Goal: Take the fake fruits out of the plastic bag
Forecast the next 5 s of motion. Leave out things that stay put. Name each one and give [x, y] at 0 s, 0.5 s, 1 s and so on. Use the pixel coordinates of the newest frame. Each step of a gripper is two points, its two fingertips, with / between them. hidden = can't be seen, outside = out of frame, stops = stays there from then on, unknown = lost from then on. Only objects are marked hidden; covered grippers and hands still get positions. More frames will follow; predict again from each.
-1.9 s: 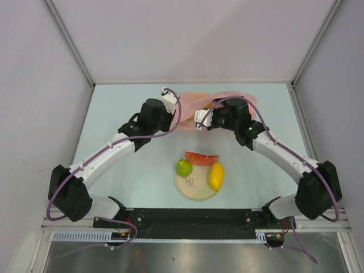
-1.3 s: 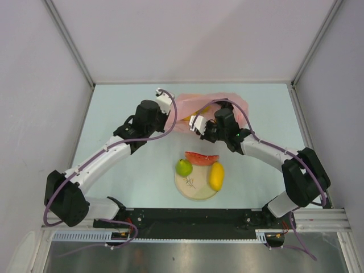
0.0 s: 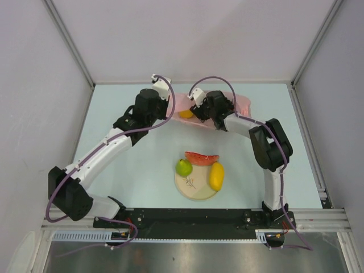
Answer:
yellow pear: [186, 114] [185, 113] [185, 113] [184, 116] [185, 116] [186, 117] [193, 121] [201, 154] [202, 162] [200, 188] [188, 184]
dark grape bunch: [226, 105] hidden hidden [220, 102] hidden hidden hidden [215, 104] stops
robot's left gripper: [165, 105]/[165, 105] [166, 107]/[166, 107] [166, 110]/[166, 110] [160, 117]/[160, 117] [160, 117]/[160, 117] [162, 118]/[162, 118] [163, 117]/[163, 117] [165, 116]/[165, 116] [164, 116]/[164, 116] [161, 119]/[161, 119] [159, 122]/[159, 122]
robot's right gripper: [197, 114]/[205, 105] [196, 106]/[201, 94] [190, 117]/[197, 106] [188, 123]/[197, 114] [180, 114]/[190, 104] [185, 120]/[192, 111] [193, 115]/[198, 105] [205, 167]/[205, 152] [203, 169]/[200, 155] [202, 194]/[198, 184] [191, 188]/[186, 180]

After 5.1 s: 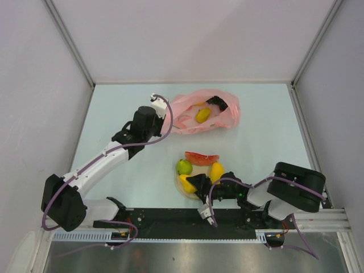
yellow pear: [187, 183] [181, 183] [179, 184] [180, 186] [180, 187] [180, 187] [181, 187] [180, 184] [177, 177] [180, 170] [189, 167]
robot's left gripper: [159, 122]/[159, 122] [159, 124]/[159, 124] [159, 124]/[159, 124] [131, 129]/[151, 131] [145, 168]/[155, 165] [162, 179]/[166, 178] [165, 185]/[168, 184] [167, 182]/[167, 182] [162, 166]/[162, 166] [174, 151]/[174, 151] [191, 149]/[191, 149]
robot's right gripper: [190, 188]/[186, 180] [187, 186]/[182, 178] [191, 185]/[187, 176] [197, 176]/[195, 164] [203, 139]/[207, 121] [215, 127]/[226, 110] [217, 132]/[227, 115] [217, 135]/[226, 118] [217, 136]/[225, 119] [218, 128]/[229, 112] [221, 126]/[233, 110]

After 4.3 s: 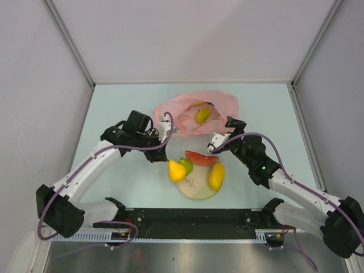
yellow pear: [176, 171] [185, 168] [194, 166] [201, 169] [201, 171] stops
slender yellow fruit: [198, 102] [198, 102] [198, 102] [198, 102] [198, 102] [198, 102] [198, 102] [198, 102] hidden hidden [188, 114]
yellow-green starfruit: [203, 115] [203, 115] [203, 115] [203, 115] [203, 115] [203, 115] [203, 115] [203, 115] [203, 115] [201, 116] [196, 119]
robot's left gripper: [167, 159]/[167, 159] [185, 149]/[185, 149] [196, 148]/[196, 148] [201, 158]/[201, 158] [200, 161]/[200, 161] [202, 158]/[202, 161] [200, 143]/[198, 160] [147, 104]/[161, 115] [155, 120]/[160, 121] [168, 105]/[168, 105] [162, 121]/[162, 121]
robot's right gripper: [217, 133]/[227, 117] [219, 127]/[231, 111] [224, 124]/[236, 109] [225, 123]/[237, 109] [224, 127]/[235, 112] [223, 127]/[235, 112] [224, 128]/[235, 112] [210, 108]/[223, 93] [196, 112]/[203, 102] [193, 106]/[200, 99] [190, 106]/[197, 99]

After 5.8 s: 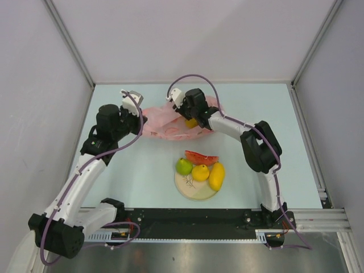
slender yellow fruit: hidden hidden hidden [177, 111] hidden hidden hidden [181, 115] [186, 145] [185, 172] [185, 183]
robot's left gripper: [147, 118]/[147, 118] [141, 110]/[141, 110] [142, 103]/[142, 103] [146, 104]/[146, 104] [147, 116]/[147, 116] [148, 119]/[148, 119] [149, 118]/[149, 118] [150, 110]/[150, 110] [153, 107]/[153, 107] [152, 108]/[152, 108] [147, 110]/[147, 110]
robot's right gripper: [181, 112]/[183, 109] [180, 119]/[181, 116] [182, 118]/[181, 113] [176, 124]/[174, 116] [176, 114]/[176, 103] [172, 113]/[172, 102] [176, 114]/[176, 110] [176, 108]/[177, 103] [178, 140]/[179, 135] [176, 167]/[179, 164] [178, 180]/[181, 176]

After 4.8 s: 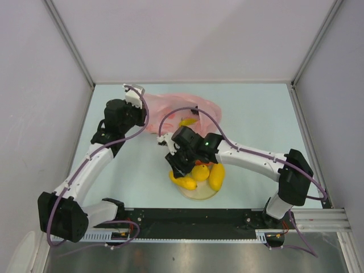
yellow-green starfruit: [188, 122] [188, 123] [188, 123] [188, 123] [188, 123] [187, 124] [187, 125] [187, 123] [185, 124] [181, 114] [180, 109]
robot's left gripper: [148, 110]/[148, 110] [147, 115]/[147, 115] [147, 120]/[147, 120] [148, 122]/[148, 122] [145, 126]/[145, 126] [145, 135]/[145, 135] [146, 134]/[146, 134] [145, 133]/[145, 133] [145, 133]/[145, 133] [146, 131]/[146, 131] [148, 127]/[148, 127]
robot's right gripper: [176, 176]/[178, 172] [179, 182]/[182, 178] [178, 183]/[182, 178] [177, 186]/[183, 177] [178, 137]/[183, 129] [188, 122]/[190, 119] [193, 124]/[197, 117] [190, 122]/[193, 108] [189, 128]/[190, 115] [181, 111]/[183, 105] [182, 111]/[184, 104]

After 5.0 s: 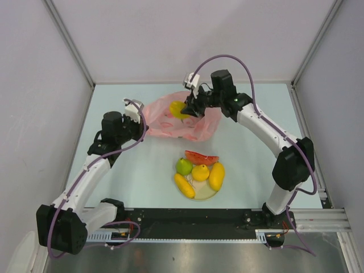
pink plastic bag: [183, 117] [183, 117] [183, 115] [183, 116] [183, 116] [183, 116] [183, 116] [183, 116] [187, 92] [191, 75] [195, 115]
yellow-green starfruit: [180, 109] [201, 150] [202, 180] [203, 193] [203, 195] [204, 194] stops
dark grape bunch: hidden [197, 110] [197, 110] [197, 110] [197, 110] [197, 110] [197, 110] hidden hidden [189, 78] [189, 111]
red-orange mango: hidden hidden hidden hidden hidden hidden hidden hidden hidden [186, 82] [189, 116]
robot's left gripper: [148, 127]/[148, 127] [149, 125]/[149, 125] [151, 119]/[151, 119] [152, 125]/[152, 125] [152, 125]/[152, 125] [153, 125]/[153, 125] [153, 128]/[153, 128] [154, 120]/[154, 120] [157, 85]/[157, 85] [161, 53]/[161, 53] [161, 131]/[161, 131]
robot's right gripper: [182, 111]/[184, 104] [204, 151]/[204, 143] [208, 181]/[205, 173] [202, 191]/[202, 184] [203, 191]/[205, 184] [201, 195]/[204, 183] [202, 189]/[205, 177] [181, 113]/[185, 106] [201, 94]/[205, 90] [218, 87]/[223, 81] [216, 126]/[220, 119]

